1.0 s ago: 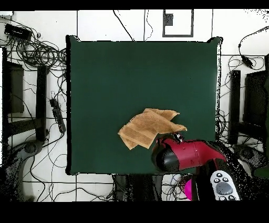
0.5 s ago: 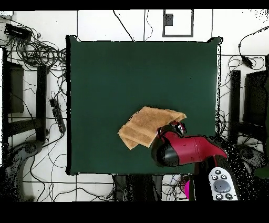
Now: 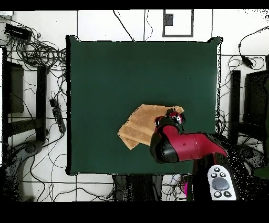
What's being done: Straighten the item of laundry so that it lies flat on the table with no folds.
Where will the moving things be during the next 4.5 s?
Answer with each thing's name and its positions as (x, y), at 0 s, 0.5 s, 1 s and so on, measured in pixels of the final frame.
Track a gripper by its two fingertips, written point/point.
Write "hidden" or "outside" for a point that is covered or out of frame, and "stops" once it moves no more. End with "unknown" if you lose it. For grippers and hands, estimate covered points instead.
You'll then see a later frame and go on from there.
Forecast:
red robot arm's gripper: (169, 110)/(173, 109) (166, 103)/(173, 102) (166, 105)/(174, 104) (166, 113)/(173, 113) (169, 111)/(176, 111) (170, 112)/(177, 112) (171, 111)/(178, 113) (171, 111)/(177, 114) (165, 116)/(171, 119) (158, 122)/(165, 125)

